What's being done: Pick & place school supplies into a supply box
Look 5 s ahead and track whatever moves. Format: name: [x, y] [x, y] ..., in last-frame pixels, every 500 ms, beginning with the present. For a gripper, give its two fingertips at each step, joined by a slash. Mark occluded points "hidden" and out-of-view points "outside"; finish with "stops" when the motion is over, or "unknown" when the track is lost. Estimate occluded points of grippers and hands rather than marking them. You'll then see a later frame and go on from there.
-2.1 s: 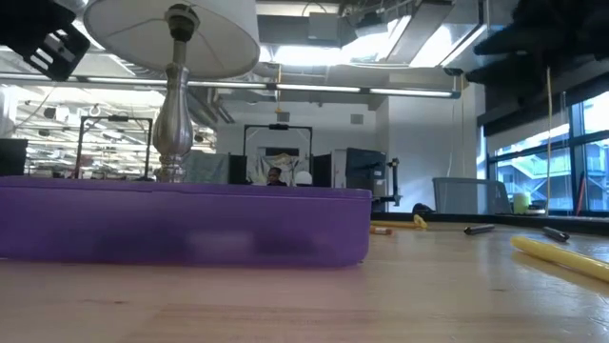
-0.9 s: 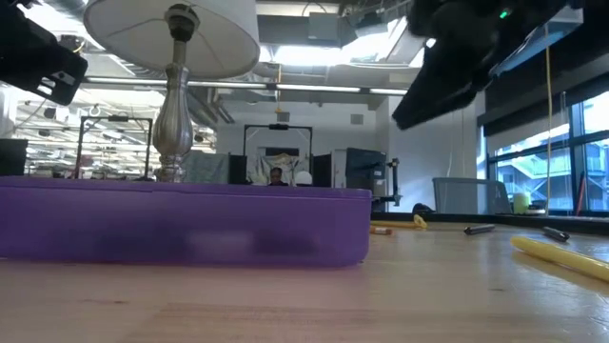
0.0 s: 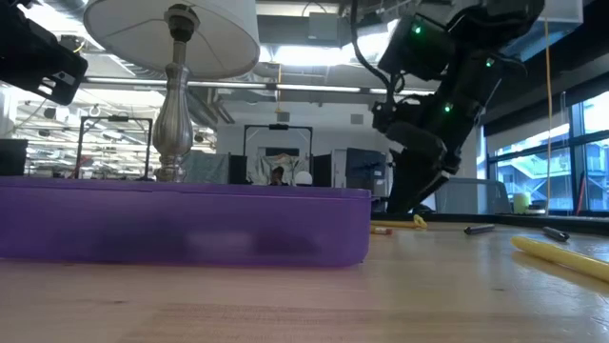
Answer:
orange pencil: [335, 228] [335, 228] [335, 228] [335, 228] [337, 228] [342, 227] [354, 225] [365, 224] [367, 228] [377, 230] [407, 230]
robot's right gripper: [383, 206]/[394, 206] [373, 210]/[386, 212] [373, 229]/[387, 228] [378, 231]/[386, 230] [387, 236]/[390, 235] [391, 238]/[393, 237] [393, 234]/[393, 234] [404, 220]/[404, 220] [407, 221]/[408, 220] [433, 232]/[434, 233] [472, 241]/[472, 241]

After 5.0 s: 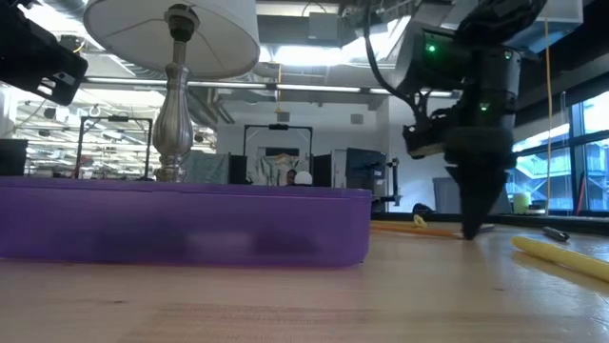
orange pencil: [407, 230] [417, 231] [428, 232] [438, 232] [439, 233] [445, 233] [440, 193] [406, 93] [337, 28] [296, 6] [279, 7]
robot's left gripper: [64, 61]/[40, 48] [64, 61]/[40, 48] [64, 61]/[40, 48] [65, 61]/[39, 48] [64, 61]/[40, 48] [62, 59]/[38, 44] [63, 59]/[39, 45] [104, 64]/[88, 51] [159, 38]/[142, 12] outside outside
robot's right gripper: [472, 241]/[472, 241] [522, 248]/[522, 248] [520, 250]/[515, 247] [514, 249]/[513, 248] [518, 237]/[517, 237] [520, 235]/[519, 234] [551, 225]/[549, 225] [497, 128]/[496, 129] [370, 33]/[368, 37] [307, 54]/[306, 57] [304, 48]/[304, 51]

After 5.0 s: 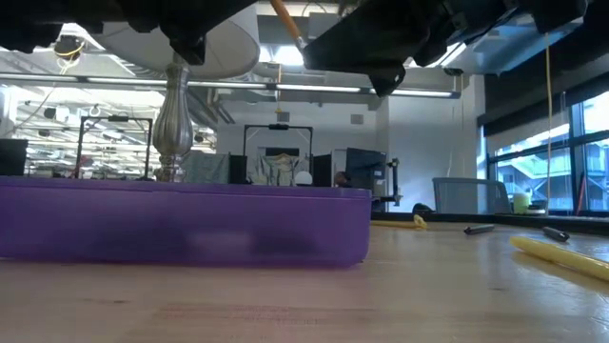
orange pencil: [279, 7] [279, 8] [267, 19] [212, 65] [189, 119] [190, 144] [176, 235] stops
robot's left gripper: outside outside outside [237, 77]/[236, 77] [207, 123]/[207, 122] [192, 166]/[190, 164] [195, 167]/[190, 162] [215, 93]/[211, 88] outside outside outside
robot's right gripper: [304, 48]/[304, 51] [308, 58]/[307, 60] [366, 105]/[360, 115] [402, 89]/[395, 101] [407, 98]/[400, 109] [407, 99]/[400, 109] [407, 99]/[400, 109] [489, 167]/[482, 174] [524, 141]/[523, 159] [540, 161]/[552, 178] [549, 163]/[559, 183]

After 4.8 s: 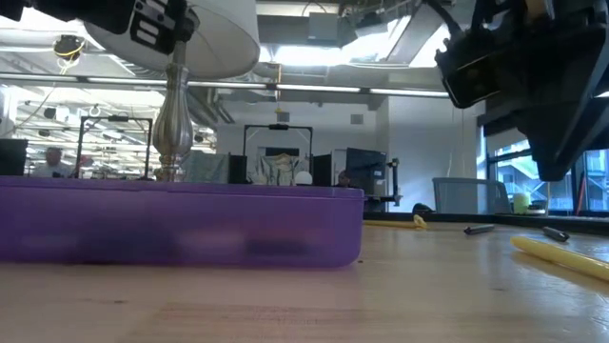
yellow highlighter: [565, 259] [565, 259] [565, 259] [565, 259] [557, 254] [549, 251] [544, 251] [495, 235] [501, 245] [456, 192] [342, 21]
robot's left gripper: outside outside outside [139, 4]/outside [139, 4]/outside [139, 4]/outside [157, 11]/[149, 5] [189, 30]/[184, 25] [190, 31]/[185, 26] [201, 19]/[196, 14] [244, 17]/outside
robot's right gripper: [538, 159]/[545, 176] [508, 171]/[537, 197] [534, 189]/[577, 217] [527, 259]/[568, 273] [555, 271]/[574, 274] [576, 276]/[571, 274] [555, 272]/[551, 270] [483, 237]/[481, 236] [495, 265]/[491, 261] [450, 197]/[448, 196] outside

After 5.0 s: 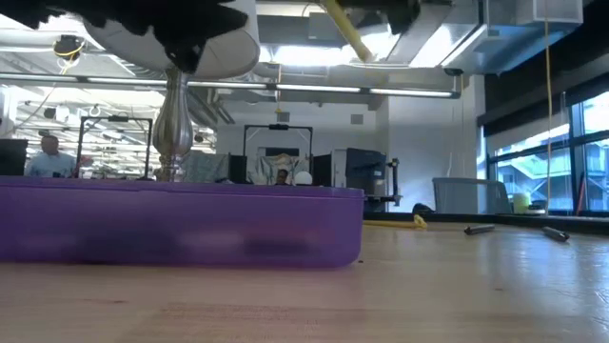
yellow highlighter: [342, 21] [337, 9] [330, 10] [324, 12] [319, 14] [307, 37] [264, 72] [204, 94] [166, 131] [152, 167] [144, 194]
purple plastic supply box: [177, 224] [177, 224] [177, 224] [177, 224] [177, 224] [177, 224] [177, 224] [177, 224] [174, 224] [166, 225] [162, 225]
robot's left gripper: [244, 17]/outside outside outside outside outside outside outside [228, 68]/[225, 59] [209, 112]/[206, 105] [213, 154]/[211, 149] [210, 182]/[205, 176]
robot's right gripper: outside outside outside outside outside [328, 20]/[326, 28] [388, 41]/[383, 51] [394, 52]/[389, 61] [394, 53]/[390, 62] [396, 56]/[392, 65] [451, 99]/[446, 109]

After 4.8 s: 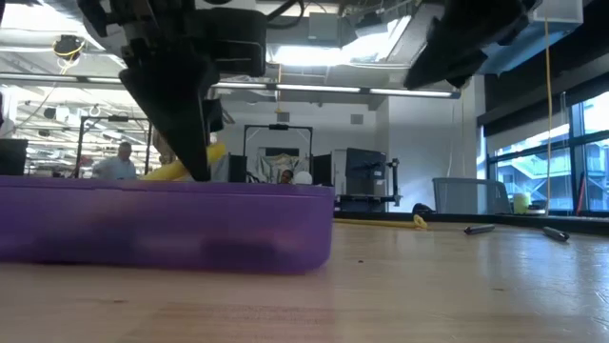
yellow highlighter: [143, 188] [146, 204] [150, 221] [152, 231] stops
light blue highlighter: hidden hidden hidden hidden hidden hidden hidden hidden hidden [603, 255] [592, 251]
robot's left gripper: [206, 183]/[203, 178] [232, 170]/[226, 161] [273, 111]/[266, 94] [272, 110]/[265, 95] [279, 113]/[275, 101] [279, 113]/[275, 102] [280, 114]/[276, 102] [280, 114]/[276, 102] [287, 108]/[283, 95] [281, 103]/[275, 90] [278, 101]/[271, 87]
robot's right gripper: [407, 68]/[404, 78] [556, 150]/[550, 156] outside outside outside outside outside outside outside outside outside

